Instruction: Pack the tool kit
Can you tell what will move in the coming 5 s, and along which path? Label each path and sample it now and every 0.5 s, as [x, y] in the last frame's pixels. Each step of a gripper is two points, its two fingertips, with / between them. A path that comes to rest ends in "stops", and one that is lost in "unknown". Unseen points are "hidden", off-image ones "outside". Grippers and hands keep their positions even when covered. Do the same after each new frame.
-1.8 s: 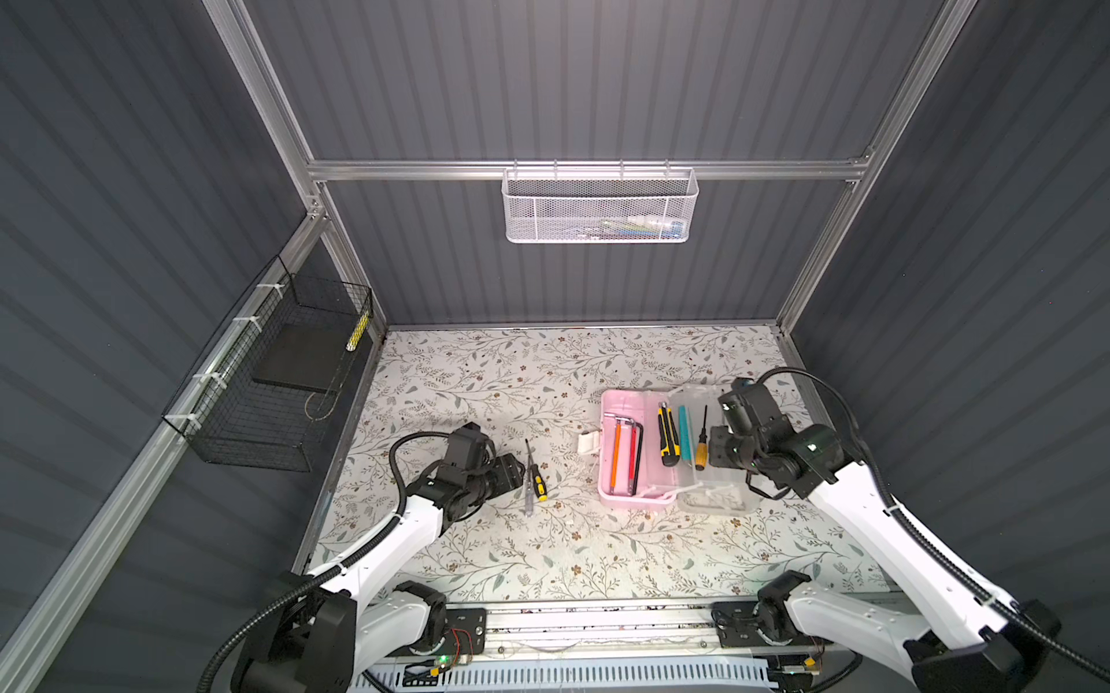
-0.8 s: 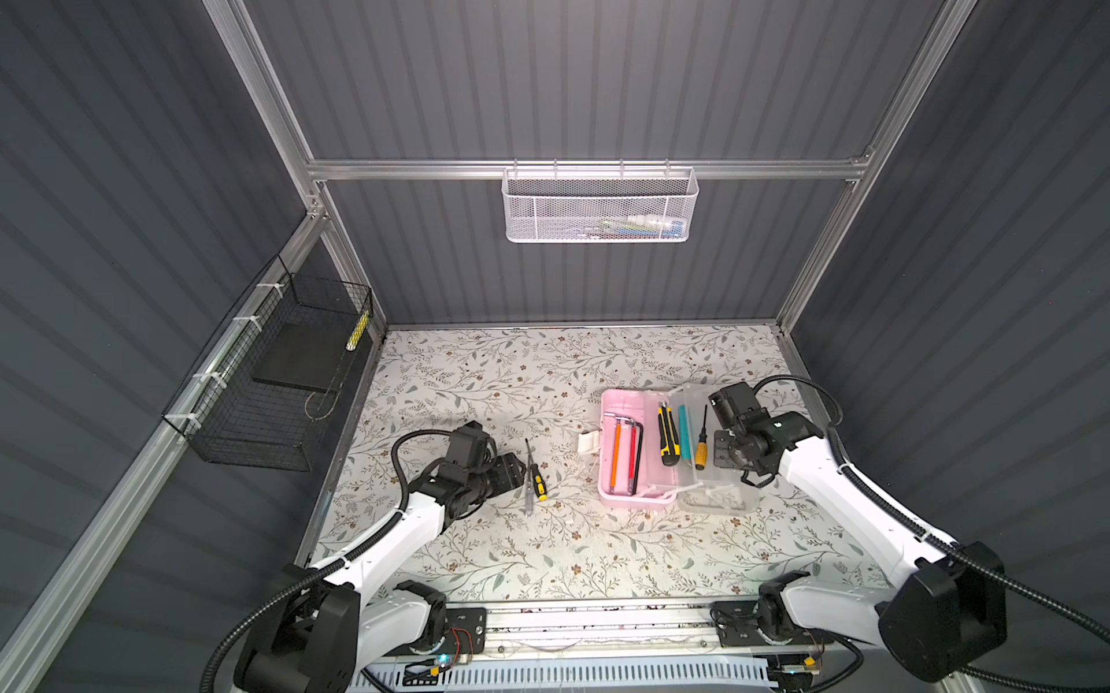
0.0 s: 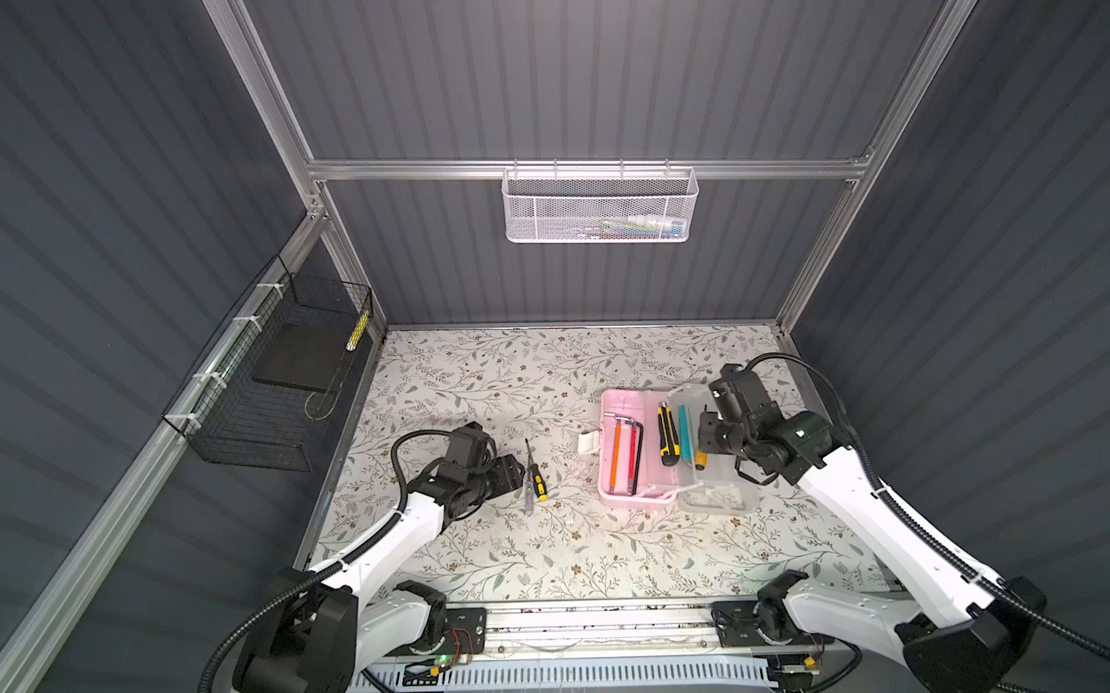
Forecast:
robot's left gripper: [498, 481]/[524, 471] [507, 488]/[529, 484] [509, 495]/[530, 493] [514, 495]/[533, 494] [518, 492]/[530, 491] [519, 493]/[525, 492] [516, 491]/[522, 490] [521, 462]/[527, 461] [550, 448]/[557, 447] [593, 442]/[599, 442] [624, 437]/[631, 438]
robot's right gripper: [701, 428]/[722, 430] [655, 448]/[674, 448] [650, 448]/[668, 448] [650, 453]/[669, 453] [651, 456]/[670, 456] [647, 456]/[665, 456] [644, 454]/[664, 454] [651, 445]/[670, 446] [657, 436]/[676, 438] [682, 421]/[701, 424] [683, 424]/[703, 428]

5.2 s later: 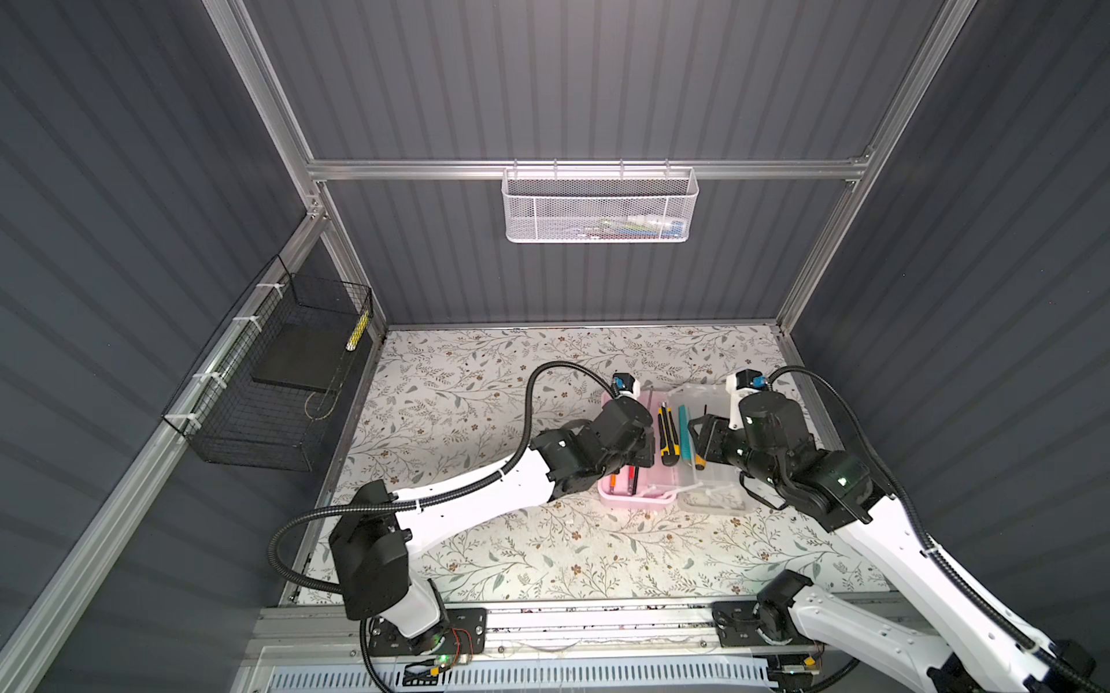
robot's left gripper: [644, 433]/[651, 434] [694, 437]/[700, 438] [706, 444]/[712, 445] [712, 443]/[718, 443] [712, 444]/[723, 444] [704, 439]/[722, 440] [573, 432]/[605, 432] [489, 474]/[517, 462] [479, 482]/[501, 464] stops
robot's right gripper: [690, 423]/[709, 427] [721, 431]/[742, 436] [733, 436]/[754, 442] [732, 439]/[754, 445] [735, 443]/[759, 450] [726, 444]/[750, 450] [661, 440]/[687, 441] [576, 453]/[600, 448] [540, 478]/[562, 470] [529, 487]/[549, 479] [531, 490]/[549, 483]

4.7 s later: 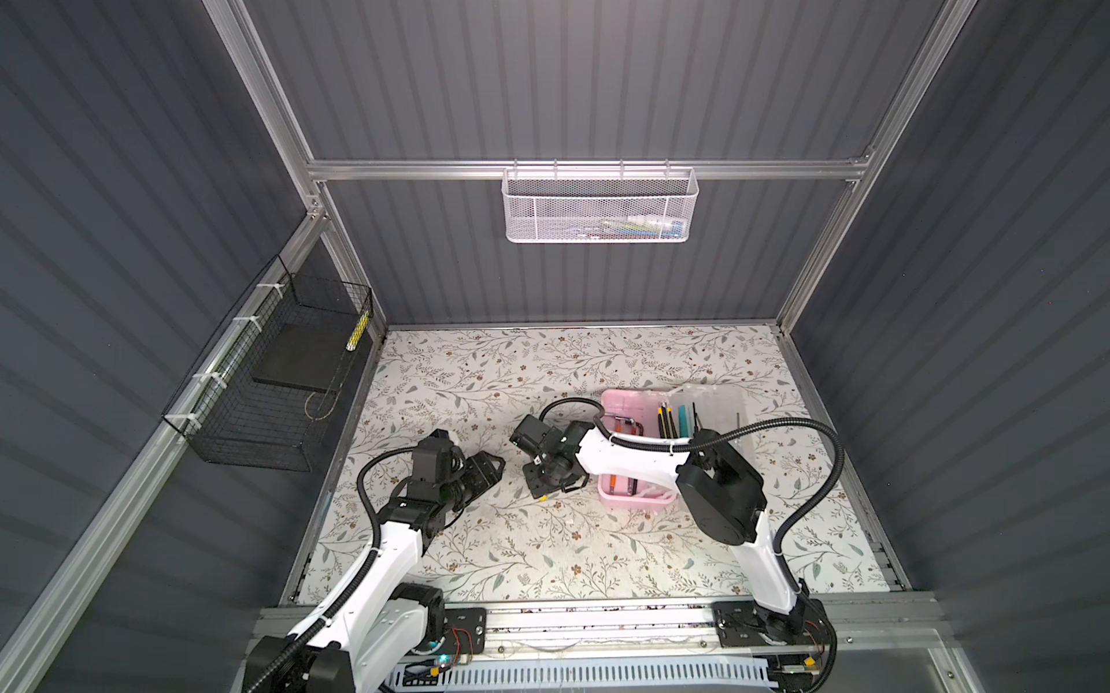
black and yellow screwdriver: [536, 476] [538, 475] [539, 475] [539, 475] hidden hidden hidden [732, 449] stops
robot's left gripper: [482, 478]/[503, 462] [483, 478]/[503, 462] [483, 480]/[503, 464] [482, 480]/[502, 464] [483, 476]/[505, 461] [515, 463]/[541, 454] [524, 460]/[551, 453] [529, 455]/[555, 448] [538, 442]/[566, 437] [574, 409]/[602, 408] [598, 398]/[617, 400]
robot's right gripper: [530, 489]/[549, 481] [531, 490]/[549, 483] [534, 488]/[545, 484] [541, 485]/[551, 481] [640, 435]/[651, 433] [733, 449]/[745, 451] [727, 452]/[739, 454] [723, 453]/[739, 455] [724, 448]/[746, 453] [749, 478]/[767, 489] [748, 488]/[766, 501]

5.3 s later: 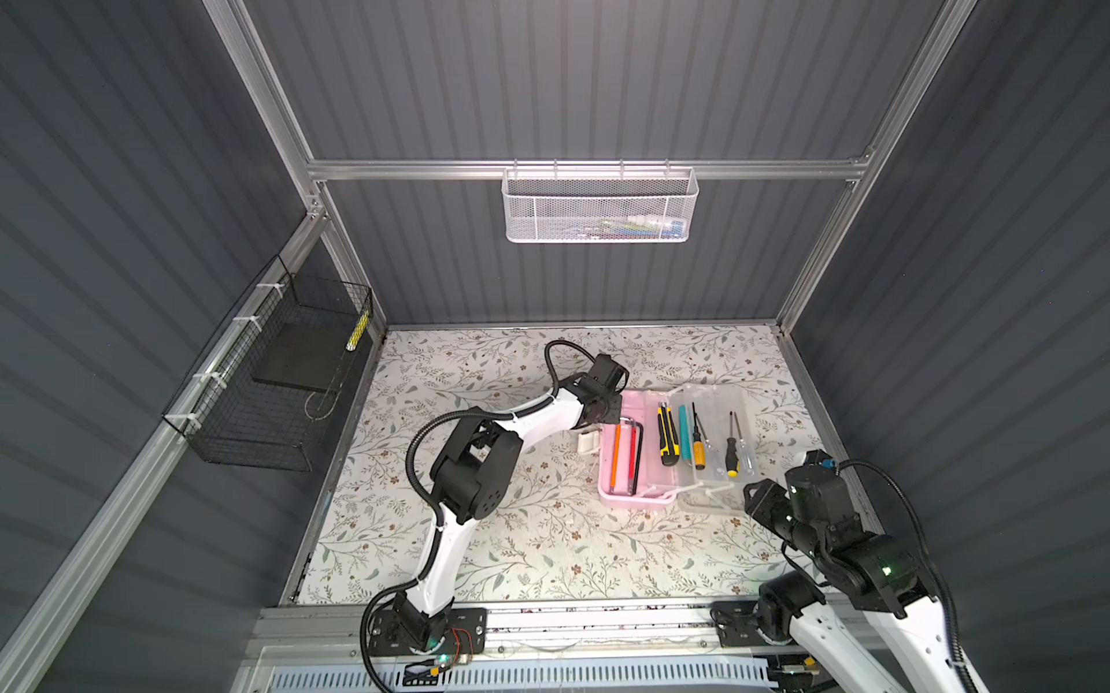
clear-handled thin screwdriver: [739, 435] [708, 435] [680, 421] [680, 421] [680, 421] [683, 419] [654, 416] hidden hidden hidden hidden
black and yellow screwdriver: [732, 449] [699, 449] [673, 433] [673, 433] [673, 433] [676, 432] [649, 430] hidden hidden hidden hidden
orange-handled screwdriver: [697, 440] [669, 440] [640, 428] [640, 428] [640, 428] [640, 425] [616, 423] [595, 430] stops
pink toolbox with clear lid: [675, 449] [643, 450] [619, 440] [619, 440] [619, 440] [630, 438] [624, 431] [607, 433] stops
robot's left gripper: [600, 407]/[609, 408] [567, 411]/[570, 411] [539, 406]/[555, 403] [544, 403]/[546, 403] [543, 402]/[545, 402] [558, 405]/[560, 405] stops
robot's right gripper: [746, 488]/[764, 500] [743, 483]/[762, 496] [714, 486]/[730, 496] [691, 478]/[705, 486] [691, 479]/[694, 481] [715, 465]/[719, 467] [690, 437]/[695, 437] [617, 438]/[629, 435] [590, 444]/[611, 437] [638, 421]/[660, 420] [634, 439]/[655, 439]

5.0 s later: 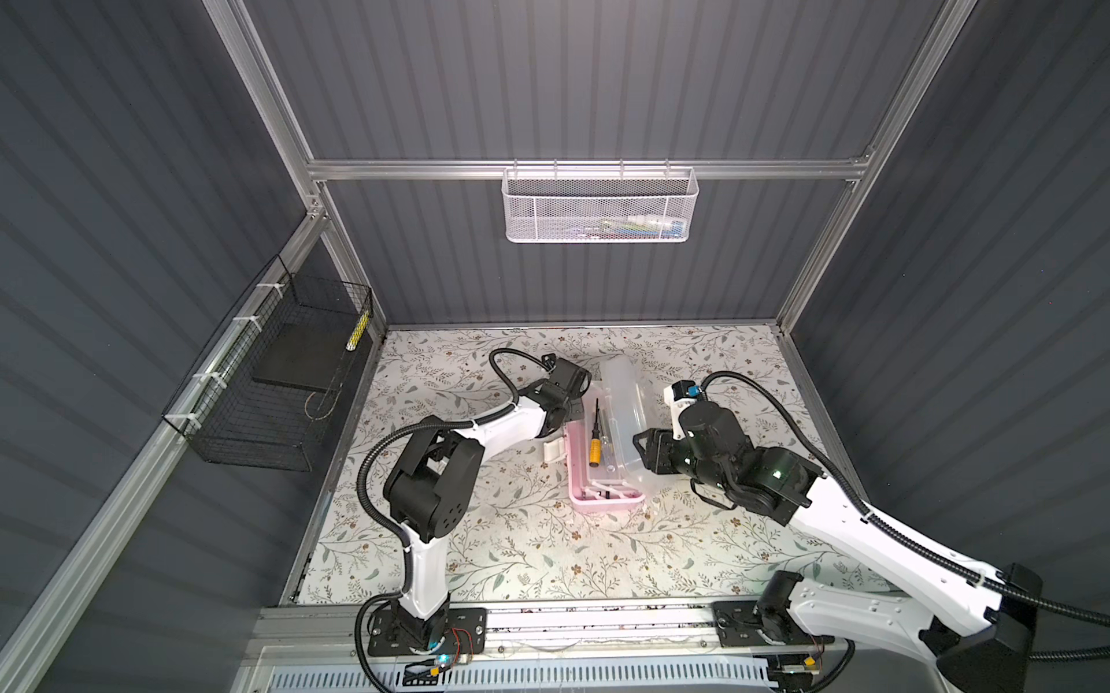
robot's left gripper: [562, 404]/[565, 404] [549, 401]/[571, 396] [507, 394]/[531, 385] [525, 438]/[544, 432] [541, 471]/[561, 468] [552, 486]/[572, 484] [531, 465]/[553, 462] [541, 455]/[557, 451] [547, 455]/[560, 450] [553, 450]/[561, 445] [558, 446]/[563, 442]
robot's right gripper: [634, 439]/[655, 439] [622, 443]/[642, 443] [617, 447]/[637, 447] stops

